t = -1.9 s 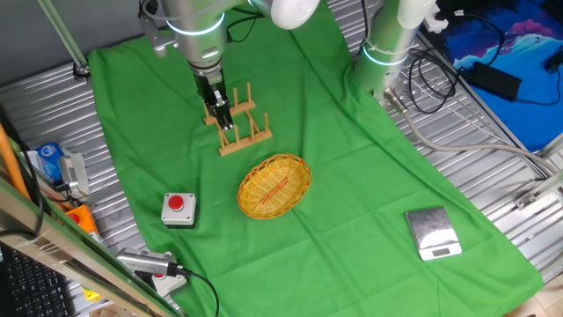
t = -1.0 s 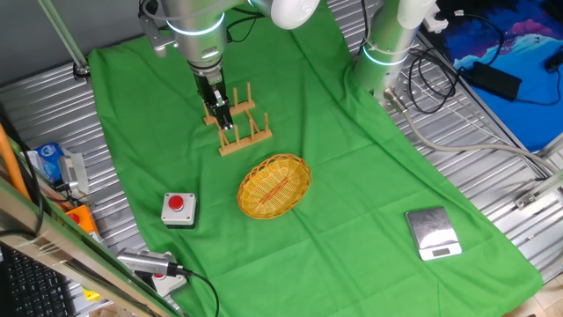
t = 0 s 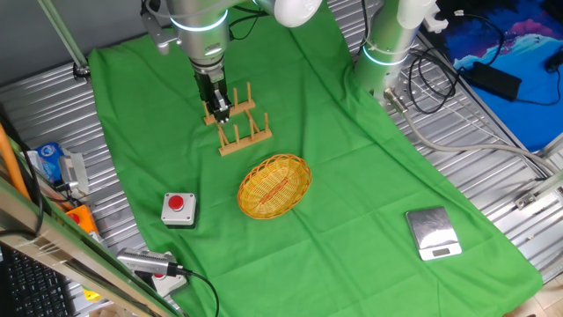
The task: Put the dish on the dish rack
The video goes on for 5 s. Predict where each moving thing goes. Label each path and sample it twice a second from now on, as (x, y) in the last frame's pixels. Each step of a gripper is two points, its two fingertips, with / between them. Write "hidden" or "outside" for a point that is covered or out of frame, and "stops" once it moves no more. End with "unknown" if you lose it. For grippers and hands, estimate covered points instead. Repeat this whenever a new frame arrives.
gripper: (221, 123)/(213, 110) (218, 117)/(218, 117) (217, 117)/(217, 117) (218, 117)/(218, 117) (218, 117)/(218, 117) (218, 116)/(218, 116) (219, 117)/(219, 117) (218, 117)/(218, 117) (218, 117)/(218, 117) (218, 117)/(218, 117) (226, 136)/(226, 136)

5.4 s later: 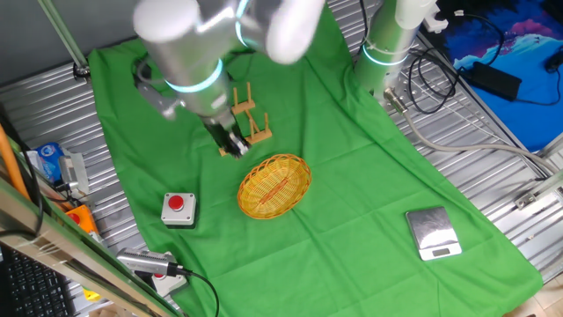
gripper: (240, 161)/(240, 161) (248, 181)/(248, 181) (248, 179)/(248, 179) (248, 179)/(248, 179) (249, 179)/(249, 179) (271, 192)/(271, 192) (286, 204)/(286, 204) (288, 204)/(288, 204) stops

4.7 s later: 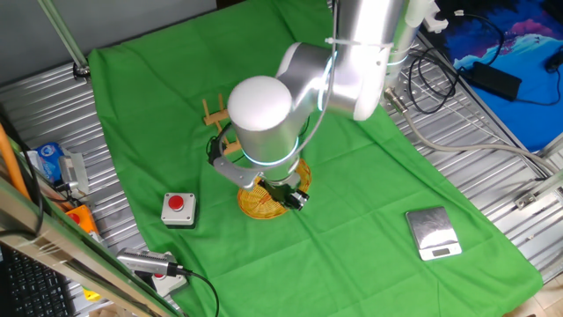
gripper: (288, 205)/(288, 205) (292, 205)/(292, 205) (294, 204)/(294, 204) (293, 206)/(293, 206) (294, 209)/(290, 206) (299, 216)/(281, 206) (291, 212)/(283, 208) (287, 210)/(280, 207) stops

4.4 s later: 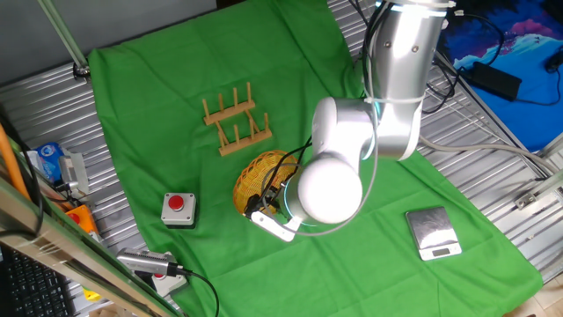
gripper: (283, 208)/(283, 208) (287, 209)/(280, 205) (287, 211)/(280, 207) (288, 211)/(281, 206) (288, 209)/(282, 204) (289, 204)/(282, 199) (289, 199)/(283, 195) (293, 198)/(286, 194) (295, 201)/(283, 192) stops

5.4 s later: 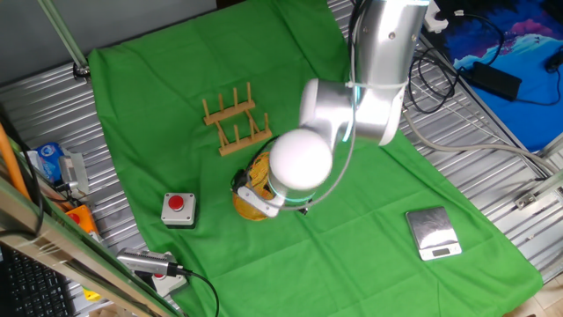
oval yellow wicker dish: (268, 186) (264, 181) (258, 174) (255, 171) (255, 171) (256, 169) (258, 167) (259, 162) (256, 142) (255, 126) (254, 113)
gripper: (287, 200)/(286, 199) (284, 190)/(283, 189) (278, 176)/(277, 176) (275, 173)/(274, 172) (276, 173)/(274, 172) (276, 173)/(274, 172) (277, 172)/(275, 172) (276, 161)/(275, 160) (273, 139)/(271, 138) (269, 121)/(268, 121) (267, 104)/(265, 104)

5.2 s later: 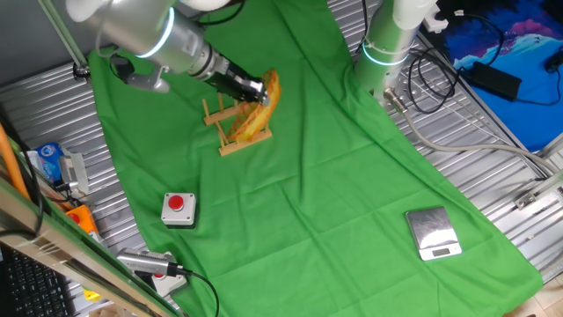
oval yellow wicker dish: (254, 107) (250, 99) (246, 98) (246, 98) (244, 98) (241, 97) (241, 96) (241, 96) (242, 96) (242, 96) (244, 89)
gripper: (266, 101)/(264, 101) (259, 91)/(258, 91) (255, 91)/(254, 91) (257, 91)/(256, 91) (256, 92)/(255, 92) (256, 92)/(255, 92) (256, 92)/(254, 92) (255, 92)/(254, 92) (256, 92)/(255, 92) (256, 92)/(255, 92) (254, 85)/(253, 85)

